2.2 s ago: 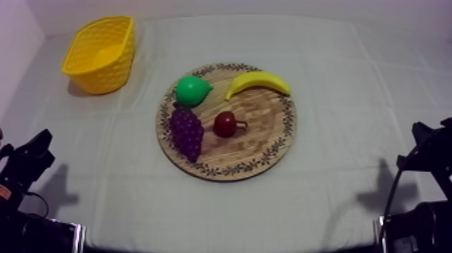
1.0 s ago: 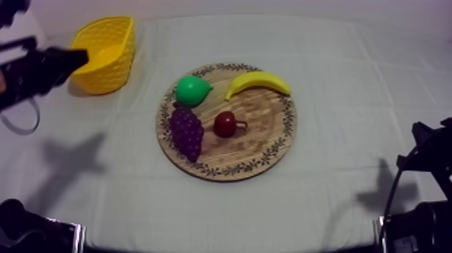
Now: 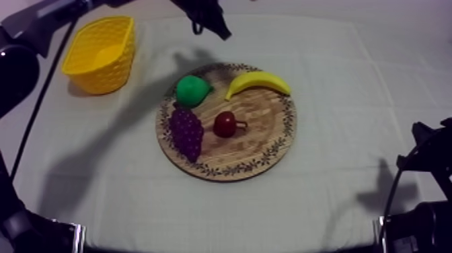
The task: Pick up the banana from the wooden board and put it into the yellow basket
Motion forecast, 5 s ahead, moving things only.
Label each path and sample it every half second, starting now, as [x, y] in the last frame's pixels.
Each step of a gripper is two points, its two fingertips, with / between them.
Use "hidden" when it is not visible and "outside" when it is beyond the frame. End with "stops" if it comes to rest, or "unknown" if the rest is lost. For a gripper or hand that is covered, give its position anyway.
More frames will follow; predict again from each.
robot's left gripper: [217, 26]/[218, 26] [230, 50]/[231, 52] [230, 51]/[231, 55] [224, 43]/[231, 70] [230, 50]/[239, 87] [241, 55]/[248, 88] [242, 61]/[250, 88] [252, 69]/[259, 93] [251, 71]/[258, 93] [250, 75]/[255, 88] [251, 74]/[255, 84]

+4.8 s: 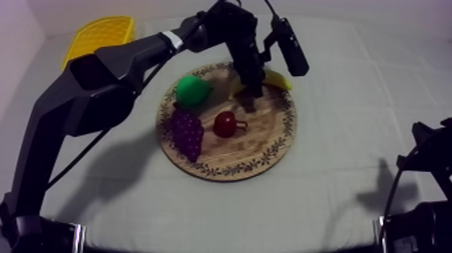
yellow banana: [259, 81] [254, 57] [207, 8] [103, 4] [100, 19] [98, 35] [98, 49] [101, 54] stops
robot's left gripper: [250, 76]/[255, 87] [253, 56]/[257, 66] outside/[208, 7] outside [74, 17]/[82, 20] [88, 32]/[95, 34] [92, 49]/[100, 51] [90, 47]/[104, 52] [85, 20]/[94, 23] [50, 8]/[51, 8] [34, 85]/[34, 85]

